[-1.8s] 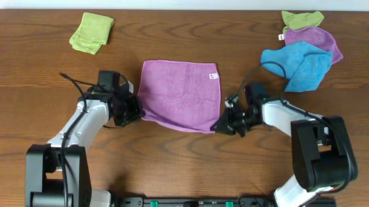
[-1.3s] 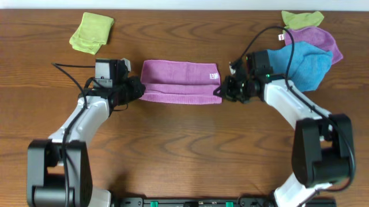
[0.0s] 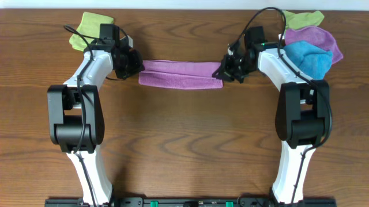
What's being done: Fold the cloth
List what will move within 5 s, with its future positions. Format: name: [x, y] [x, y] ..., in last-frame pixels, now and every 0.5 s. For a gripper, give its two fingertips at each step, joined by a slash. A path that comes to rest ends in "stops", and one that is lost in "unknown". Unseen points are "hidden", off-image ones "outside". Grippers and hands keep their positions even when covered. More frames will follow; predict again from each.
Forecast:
left gripper: [144, 70]/[143, 67] [144, 70]/[143, 67] [142, 63]/[141, 60] [143, 58]/[141, 55] [152, 67]/[149, 66] [153, 75]/[150, 74] [152, 78]/[149, 77] [152, 78]/[149, 77] [152, 78]/[149, 77] [152, 78]/[149, 77] [153, 75]/[150, 73]
right gripper: [212, 75]/[216, 78] [211, 78]/[220, 84] [216, 69]/[229, 77] [221, 61]/[230, 64] [213, 67]/[221, 68] [214, 69]/[222, 71] [217, 69]/[223, 71] [222, 67]/[230, 71] [219, 71]/[227, 76] [213, 74]/[220, 79] [216, 76]/[222, 79]

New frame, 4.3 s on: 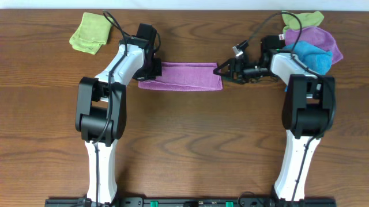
purple cloth: [180, 76] [180, 77] [190, 76] [195, 78] [181, 78] [173, 78] [170, 78] stops
left gripper: [152, 78]/[149, 77] [152, 78]/[149, 77] [156, 69]/[152, 68] [123, 59]/[120, 56] [117, 78]/[114, 74] [115, 85]/[112, 82] [115, 85]/[112, 82] [115, 86]/[112, 82] [115, 84]/[112, 80] stops
right gripper: [213, 71]/[221, 78] [212, 79]/[219, 82] [223, 72]/[227, 74] [213, 68]/[218, 70] [181, 81]/[186, 82] [165, 83]/[169, 84] [158, 85]/[162, 86] [151, 88]/[158, 93] [149, 89]/[157, 96] [155, 86]/[162, 92] [159, 86]/[166, 91]

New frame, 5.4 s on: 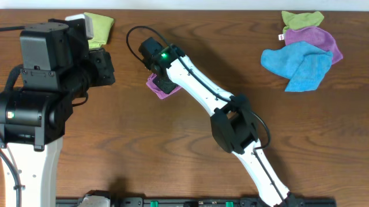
left gripper: [114, 82]/[111, 79] [114, 81]/[111, 78] [116, 79]/[113, 75] [126, 70]/[124, 64] [136, 72]/[138, 63] [144, 91]/[153, 78] [148, 102]/[159, 85] [152, 99]/[161, 81] [157, 96]/[164, 78] [159, 95]/[166, 78] [160, 95]/[165, 82]
right gripper: [160, 88]/[167, 93] [153, 91]/[161, 97] [152, 90]/[161, 96] [179, 67]/[186, 75] [201, 52]/[206, 59] [211, 49]/[216, 55] [215, 46]/[220, 54] [210, 46]/[215, 54] [201, 50]/[206, 57] [191, 60]/[195, 65] [183, 69]/[187, 74]

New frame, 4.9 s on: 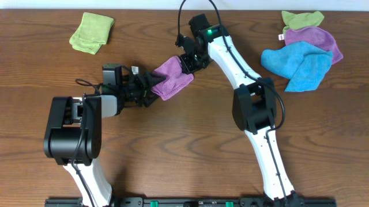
purple cloth: [171, 78] [167, 73] [151, 55] [125, 38] [98, 20] [95, 24] [94, 27] stops
left gripper: [159, 95]/[166, 78] [156, 88]/[159, 82] [141, 69]/[143, 63] [118, 48]/[120, 42] [95, 28]/[96, 22] [96, 37]/[95, 29] [87, 51]/[86, 27] [68, 57]/[78, 31] [89, 92]/[87, 64] [112, 134]/[109, 104] [114, 127]/[109, 98]
right gripper: [183, 68]/[187, 74] [188, 63]/[192, 69] [199, 48]/[204, 55] [203, 44]/[208, 51] [206, 39]/[211, 47] [207, 37]/[212, 45] [206, 39]/[212, 46] [205, 47]/[214, 54] [239, 46]/[251, 61] [253, 100]/[262, 126] [257, 117]/[266, 147]

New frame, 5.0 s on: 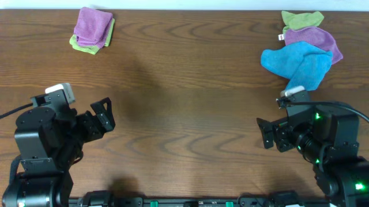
left gripper: [114, 126]/[108, 98] [112, 128]/[105, 102] [110, 133]/[100, 105] [118, 146]/[109, 120] [122, 149]/[115, 123] [126, 152]/[120, 126] stops
right gripper: [257, 118]/[266, 148] [257, 118]/[266, 148] [257, 118]/[266, 148] [257, 118]/[266, 148] [257, 118]/[266, 148] [257, 118]/[266, 148] [257, 128]/[263, 157] [257, 137]/[260, 166] [254, 141]/[257, 169] [251, 143]/[254, 170] [250, 144]/[253, 171]

